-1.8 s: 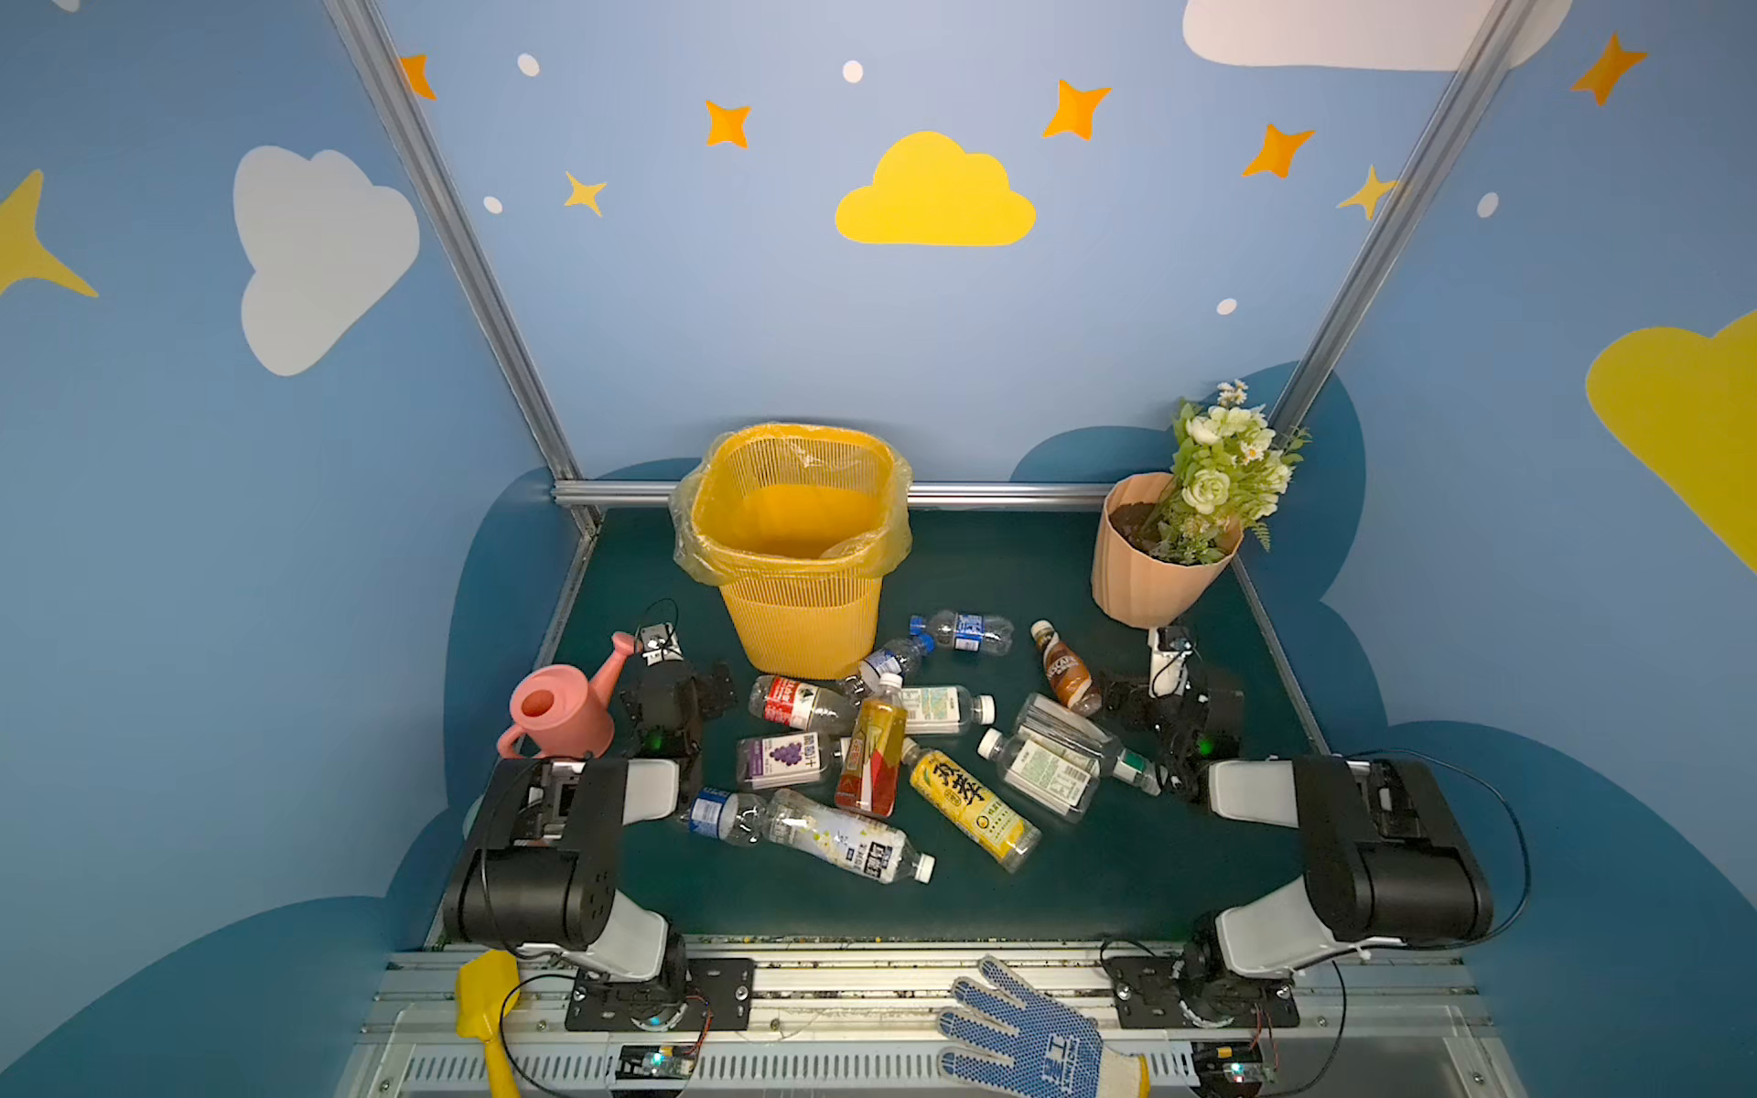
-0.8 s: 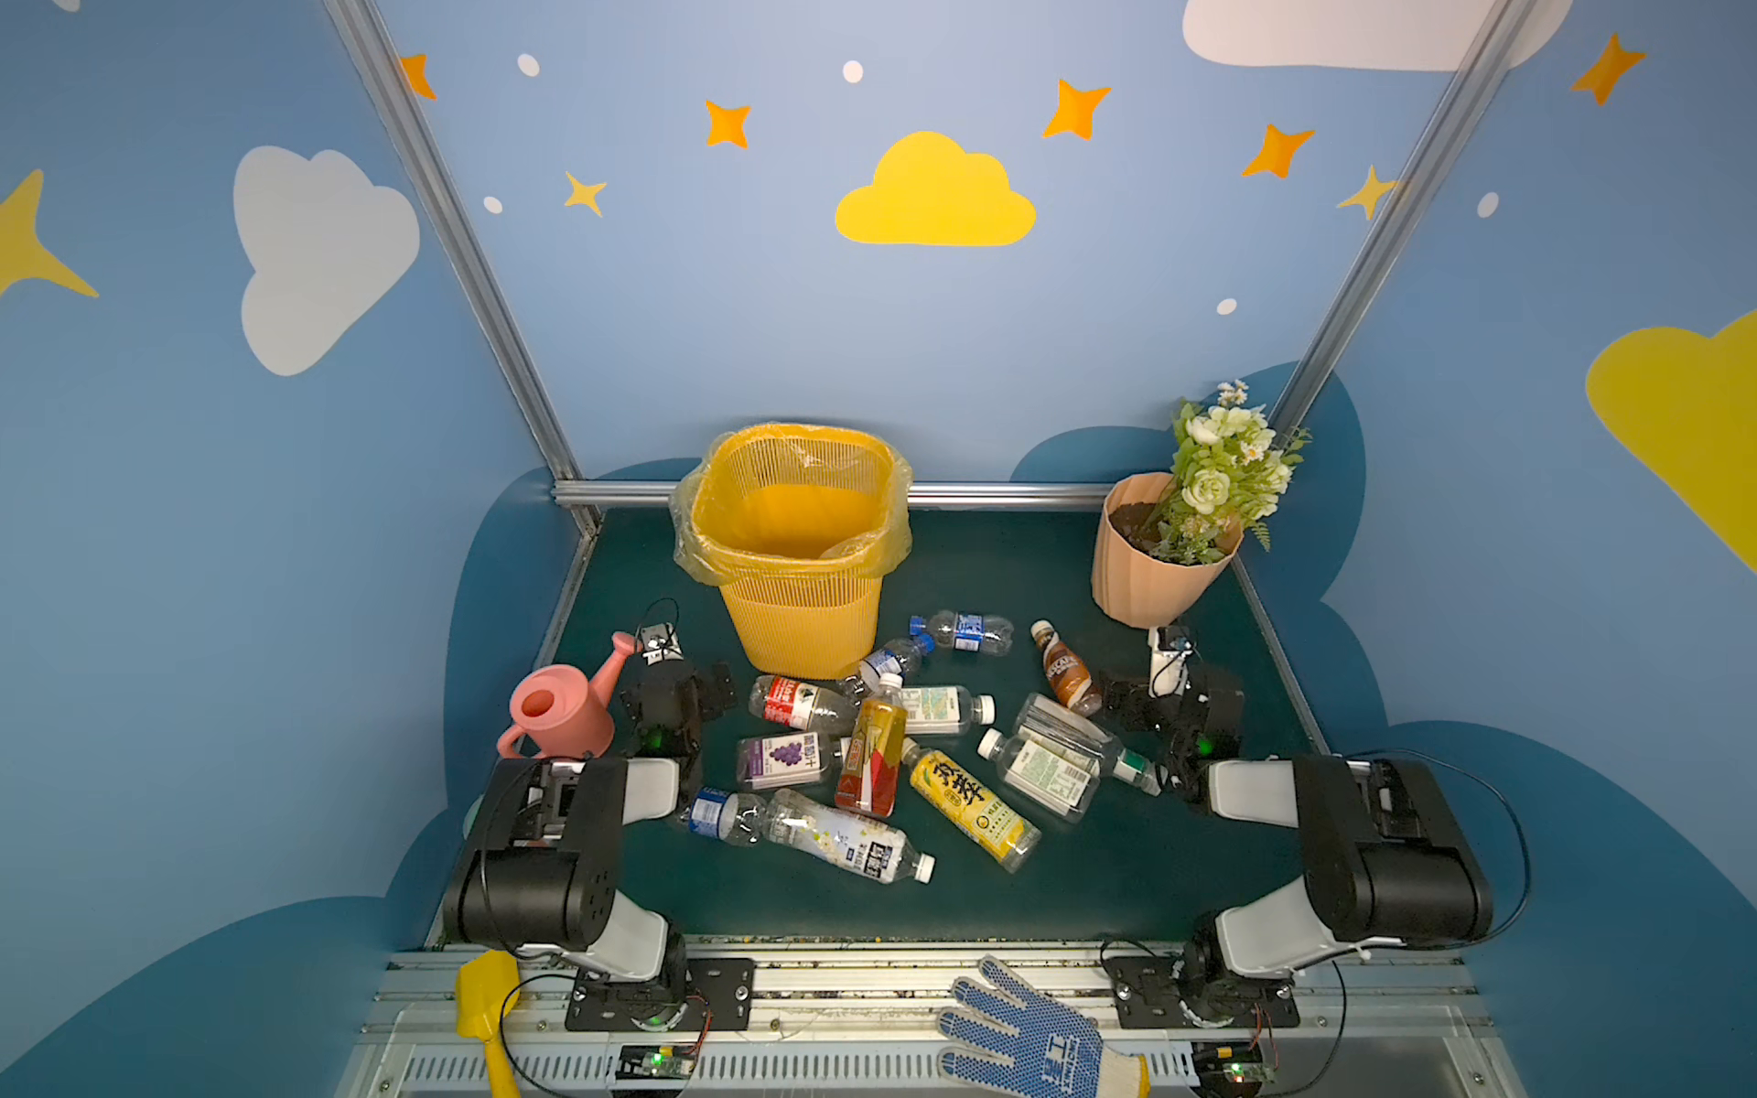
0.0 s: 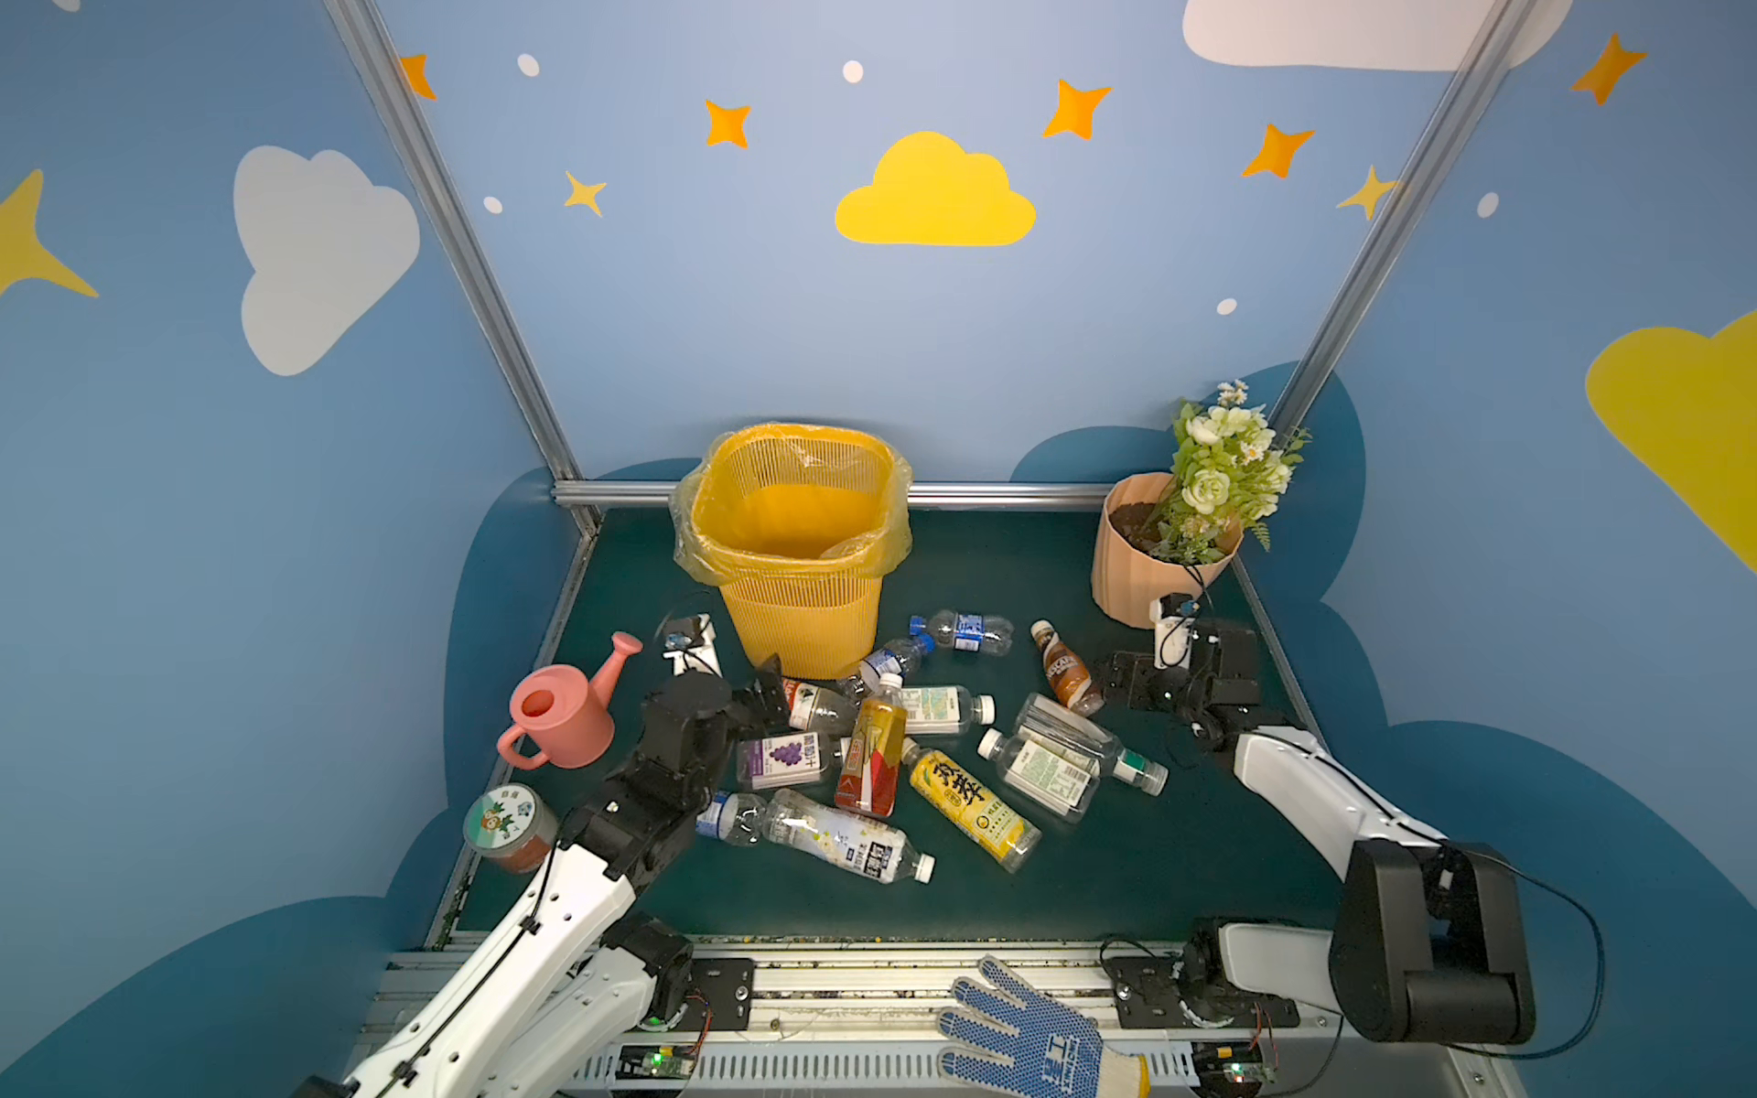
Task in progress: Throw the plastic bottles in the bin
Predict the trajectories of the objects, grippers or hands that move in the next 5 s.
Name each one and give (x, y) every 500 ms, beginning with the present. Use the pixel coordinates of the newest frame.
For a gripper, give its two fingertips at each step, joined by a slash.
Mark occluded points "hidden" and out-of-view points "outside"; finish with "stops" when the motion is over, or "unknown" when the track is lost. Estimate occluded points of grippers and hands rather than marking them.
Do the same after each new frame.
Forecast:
amber tea bottle with red label: (873, 752) (873, 752) (873, 752) (873, 752) (879, 748) (889, 729) (896, 633) (861, 499) (816, 466) (810, 522) hidden
robot's left gripper: (695, 665)/(771, 658) (815, 721)/(887, 740) (846, 732)/(909, 746) (849, 746)/(909, 758) (856, 752)/(901, 761) (860, 731)/(902, 740) (885, 639)/(928, 664) (869, 476)/(923, 509) (773, 429)/(855, 441) (699, 412)/(804, 427) (710, 492)/(802, 496)
robot's right gripper: (1097, 662)/(1153, 666) (1083, 662)/(1138, 665) (1081, 665)/(1137, 668) (1081, 666)/(1137, 669) (1081, 666)/(1138, 669) (1082, 666)/(1139, 669) (1083, 666)/(1139, 669) (1079, 667)/(1135, 670) (1084, 660)/(1142, 662) (1084, 659)/(1142, 662) (1043, 672)/(1094, 665)

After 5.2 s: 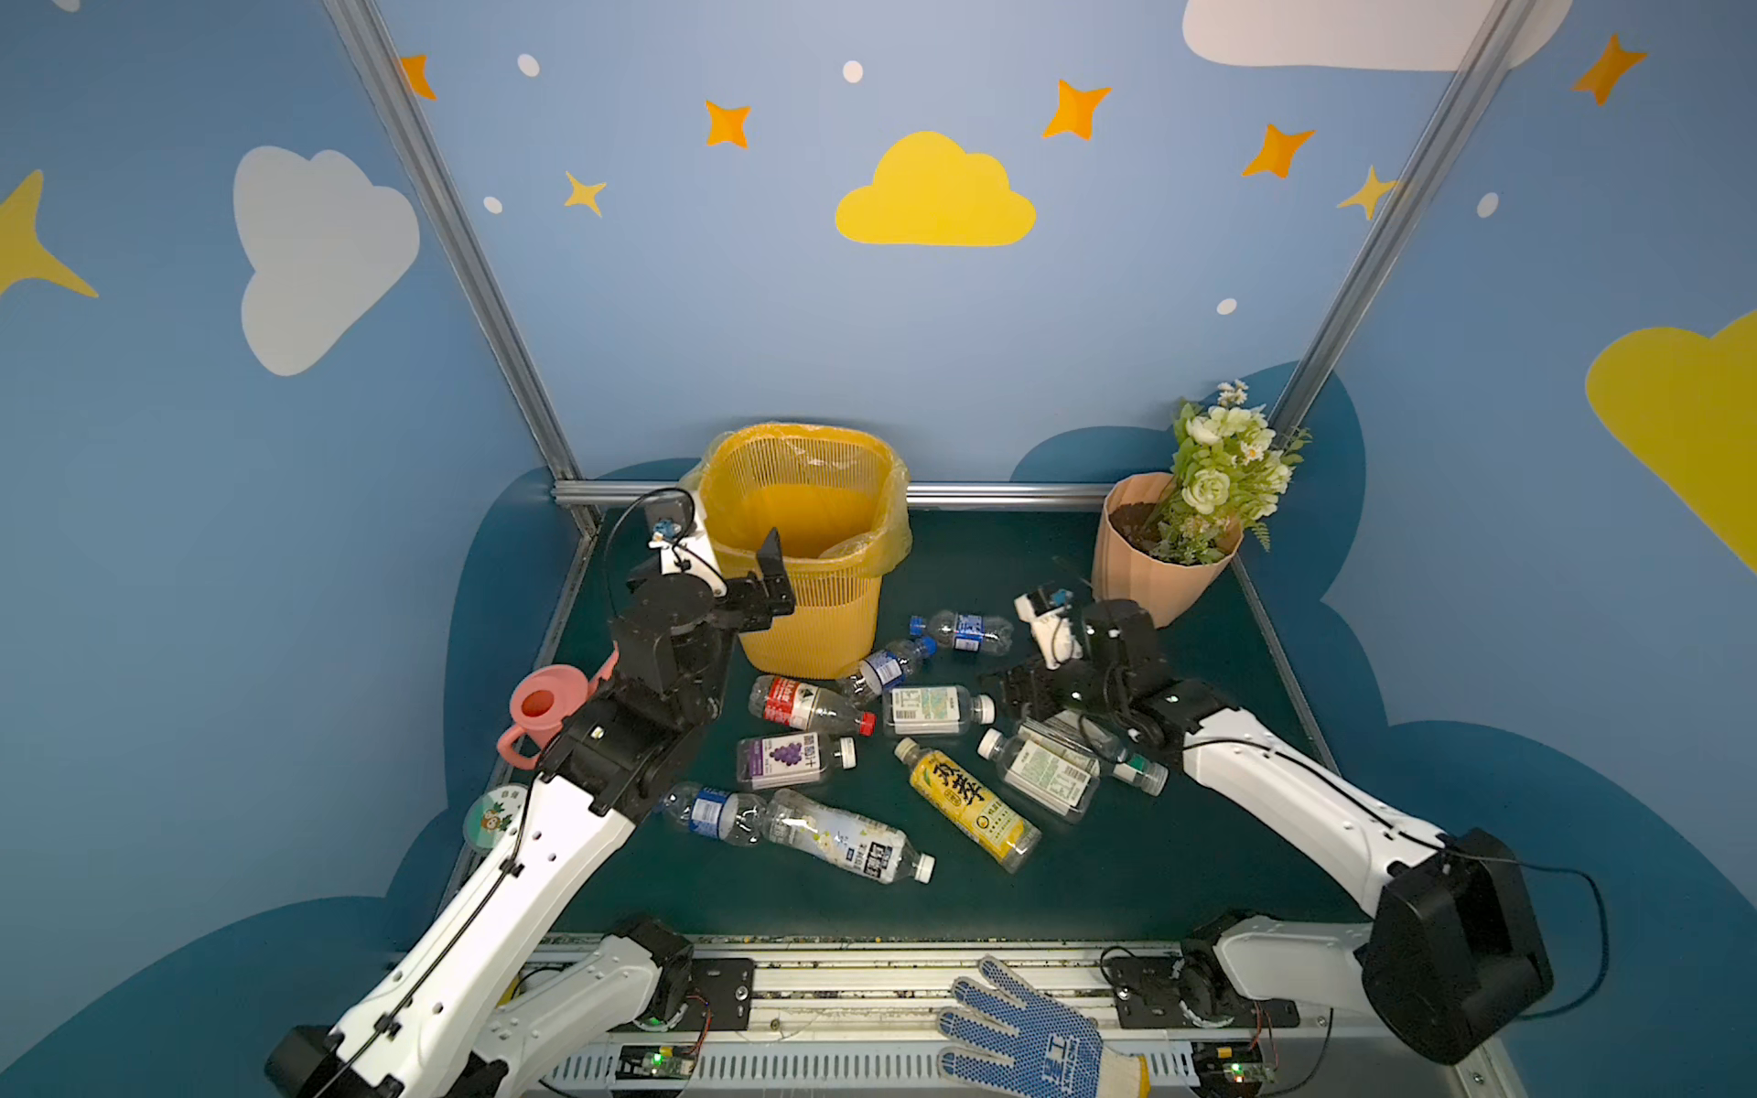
long clear bottle with white label: (843, 837) (843, 837) (843, 837) (842, 838) (841, 839) (836, 804) (886, 645) (935, 480) (834, 494) (810, 535) hidden
robot's left gripper: (682, 536)/(771, 531) (588, 630)/(674, 598) (579, 662)/(659, 623) (577, 663)/(657, 624) (574, 663)/(655, 624) (573, 666)/(654, 626) (586, 683)/(663, 645) (600, 703)/(670, 659) (590, 708)/(661, 662) (567, 715)/(640, 664) (610, 784)/(662, 719)
robot's right gripper: (983, 679)/(1029, 660) (835, 800)/(861, 746) (825, 860)/(842, 802) (828, 873)/(840, 819) (832, 875)/(841, 835) (823, 839)/(834, 797) (856, 683)/(878, 641) (906, 508)/(946, 462) (789, 407)/(832, 369) (911, 402)/(971, 348) (973, 570)/(1033, 539)

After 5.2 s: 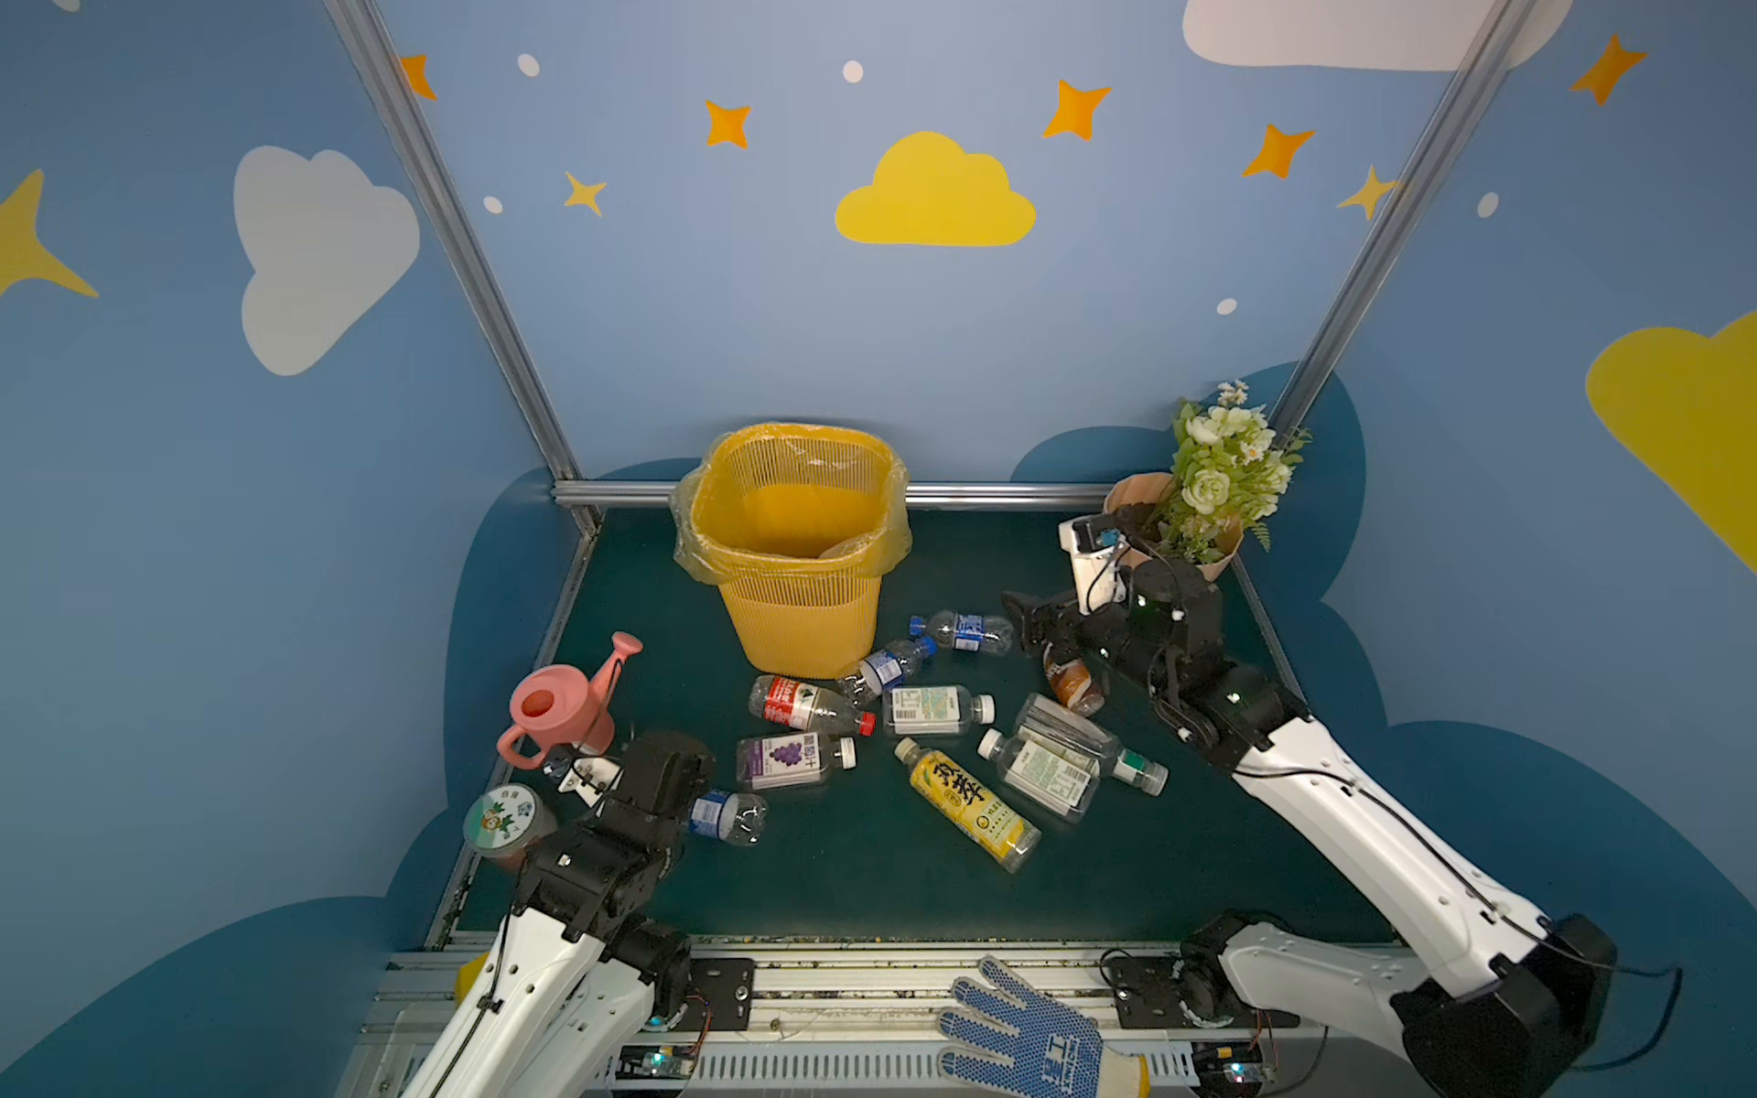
water bottle with blue cap and label: (708, 813) (708, 813) (708, 813) (704, 815) (684, 783) (629, 634) (685, 502) (799, 535) hidden hidden hidden
robot's left gripper: (635, 809)/(685, 744) (677, 836)/(722, 773) (691, 843)/(731, 786) (701, 830)/(731, 789) (693, 815)/(716, 784) (637, 655)/(674, 635) (663, 438)/(714, 430) (735, 457)/(813, 449) (691, 553)/(770, 541) (661, 640)/(732, 609) (650, 704)/(709, 660)
robot's right gripper: (1003, 593)/(1065, 570) (1038, 634)/(1100, 631) (1040, 634)/(1101, 634) (1038, 636)/(1099, 637) (1038, 635)/(1099, 638) (1039, 635)/(1100, 638) (1045, 633)/(1107, 637) (1071, 640)/(1136, 646) (1054, 651)/(1115, 657) (988, 687)/(1039, 672) (933, 780)/(969, 746)

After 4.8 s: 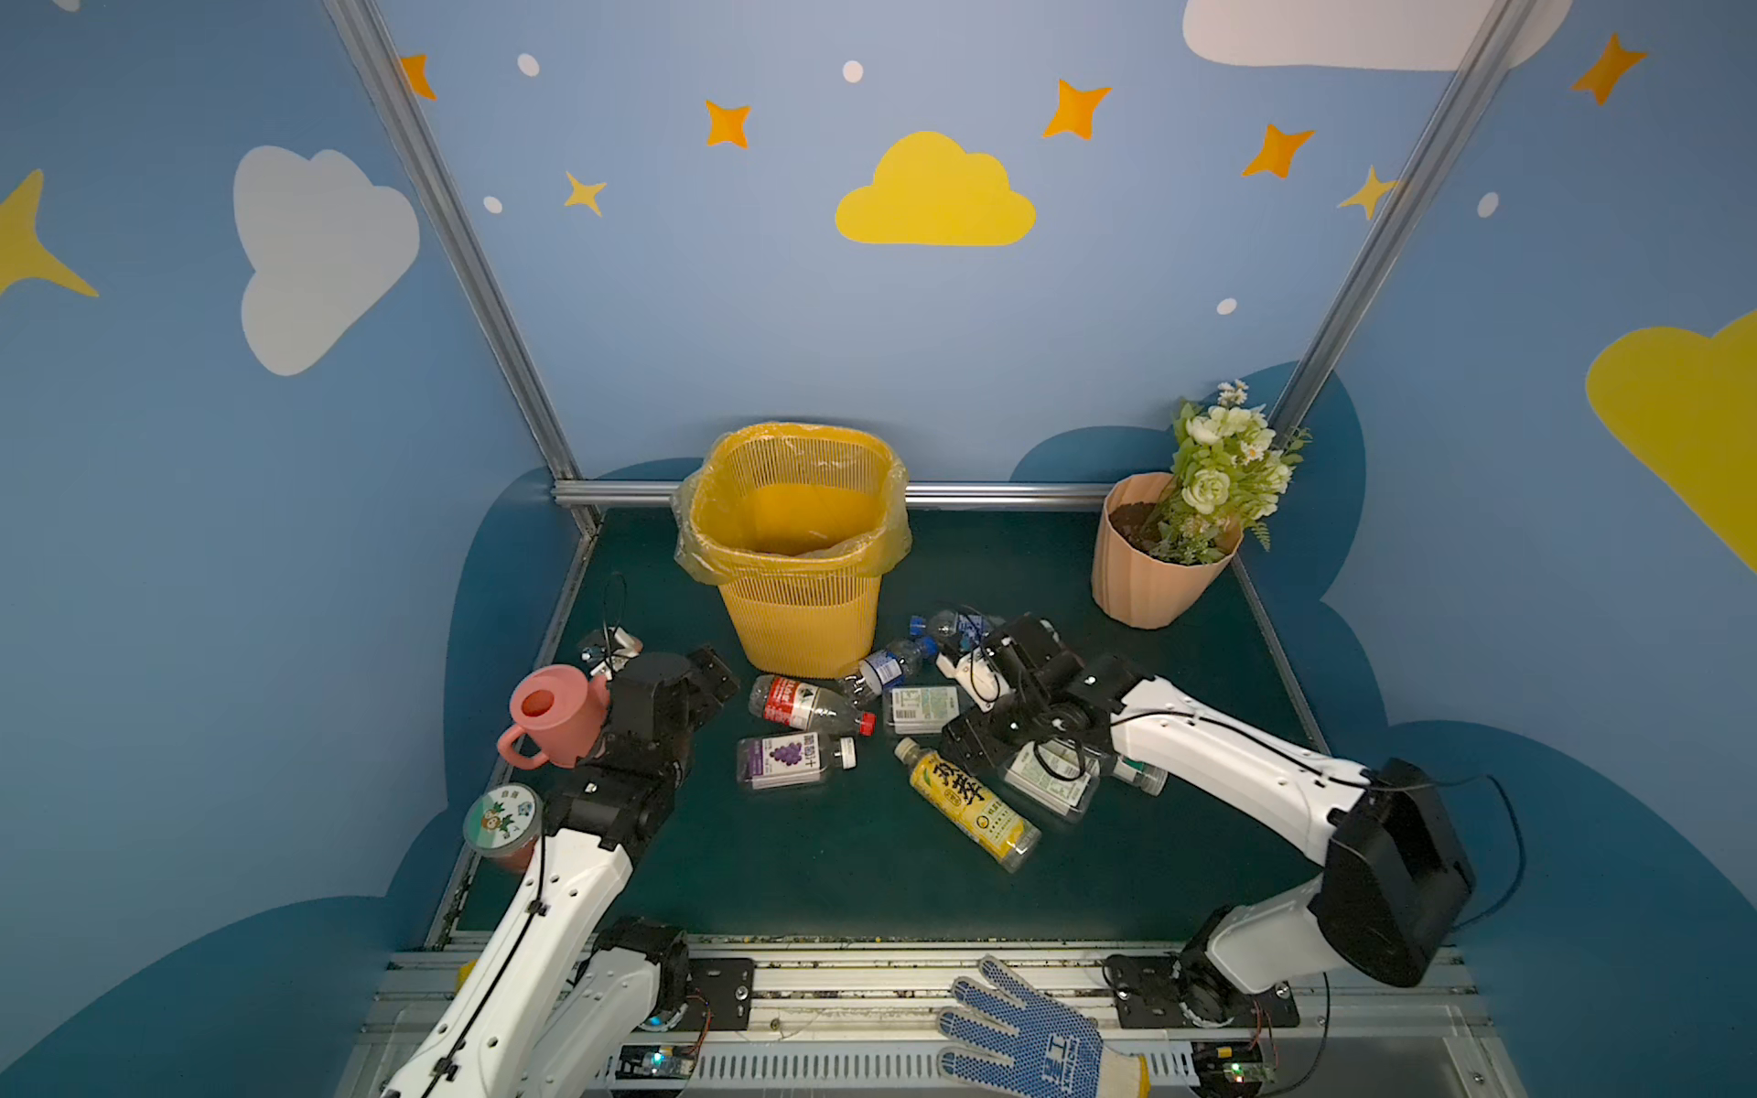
yellow-label bottle: (969, 804) (969, 808) (967, 810) (961, 810) (968, 695) (1011, 514) (883, 409) (791, 480) (813, 526) (832, 538) (832, 538)
robot's left gripper: (650, 691)/(712, 650) (649, 708)/(707, 663) (646, 708)/(703, 662) (644, 710)/(701, 663) (647, 726)/(703, 678) (657, 729)/(713, 683) (681, 721)/(743, 685) (673, 723)/(737, 687) (701, 703)/(771, 678) (725, 697)/(793, 676) (735, 695)/(804, 676)
robot's right gripper: (941, 750)/(983, 720) (941, 811)/(974, 776) (939, 825)/(964, 794) (937, 821)/(959, 794) (929, 725)/(952, 701) (998, 523)/(1029, 503) (856, 359)/(885, 341) (891, 396)/(943, 369) (1012, 559)/(1071, 543) (1058, 706)/(1103, 699) (1048, 739)/(1094, 730)

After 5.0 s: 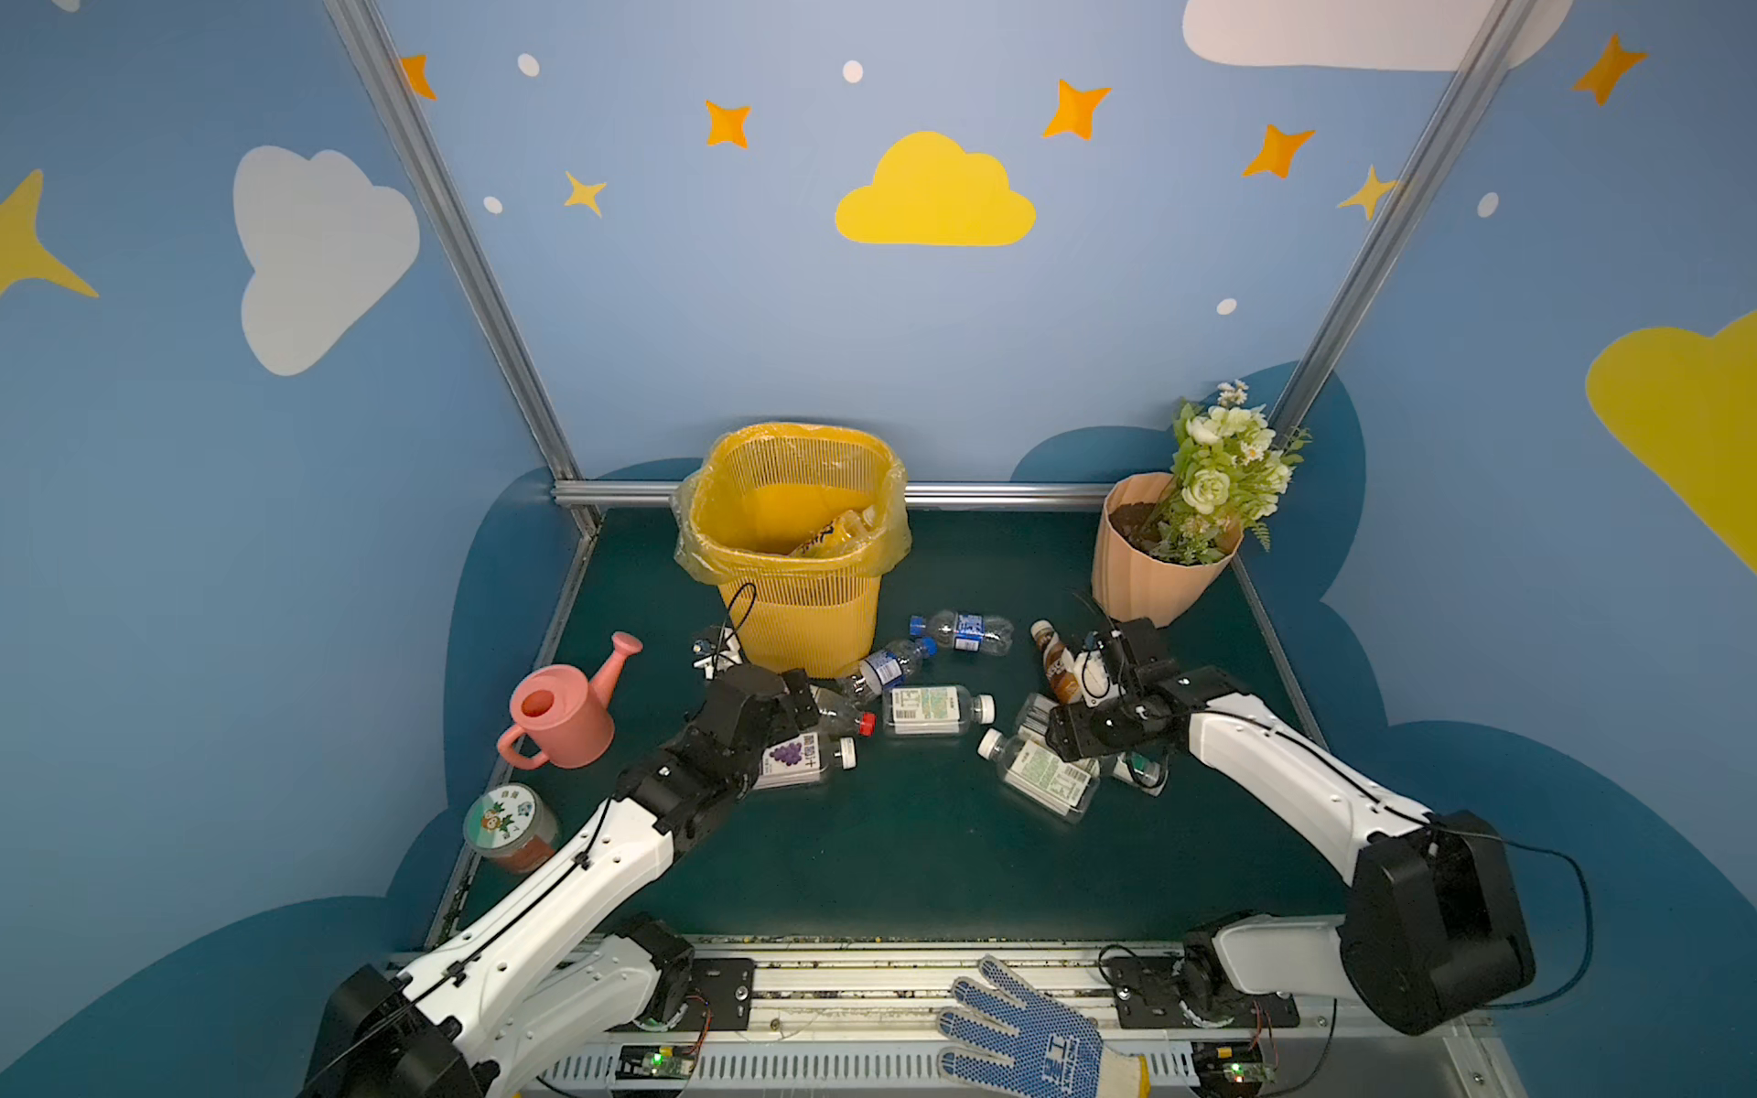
clear bottle with green neck band: (1084, 744) (1084, 744) (1084, 744) (1077, 742) (1070, 741) (1062, 741) (1061, 698) (1083, 505) (975, 408) (788, 519) hidden
robot's left gripper: (735, 695)/(803, 676) (734, 696)/(802, 676) (730, 696)/(798, 675) (726, 698)/(794, 676) (722, 703)/(791, 681) (723, 705)/(791, 682) (724, 707)/(793, 686) (726, 709)/(795, 688) (725, 716)/(794, 696) (724, 712)/(792, 691) (797, 695)/(868, 711)
robot's right gripper: (1048, 740)/(1094, 731) (1028, 744)/(1071, 729) (1041, 734)/(1091, 715) (1042, 746)/(1084, 727) (1035, 736)/(1072, 717) (1032, 744)/(1059, 730) (1034, 703)/(1060, 690) (1070, 515)/(1098, 505) (927, 336)/(946, 329) (861, 416)/(895, 411) (1028, 472)/(1077, 460)

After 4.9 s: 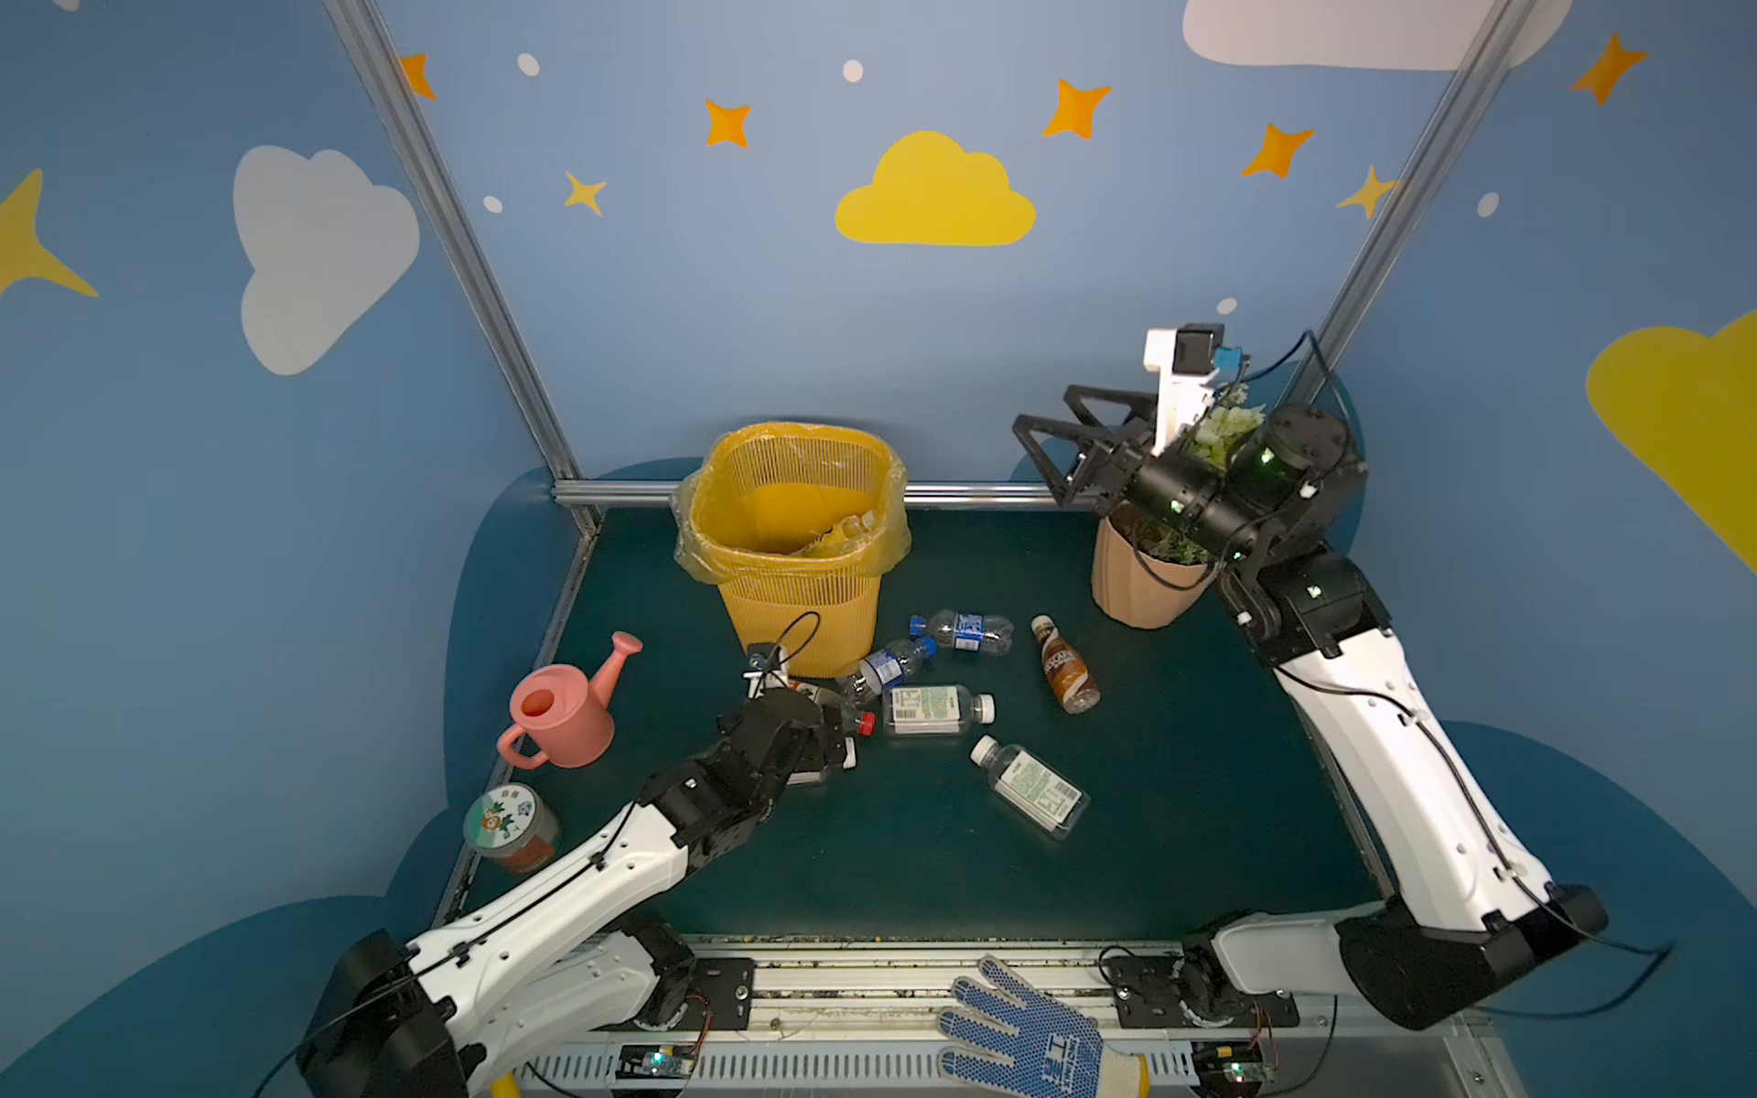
robot's left gripper: (763, 707)/(835, 708) (886, 685)/(939, 733) (911, 697)/(942, 758) (920, 689)/(942, 749) (925, 687)/(944, 741) (928, 710)/(948, 761) (935, 693)/(959, 748) (934, 676)/(959, 734) (924, 686)/(947, 743) (925, 705)/(946, 752) (927, 716)/(947, 752)
robot's right gripper: (1014, 417)/(1059, 394) (1080, 604)/(1130, 617) (1103, 643)/(1152, 664) (1109, 641)/(1157, 665) (1113, 646)/(1160, 671) (1117, 651)/(1163, 677) stops

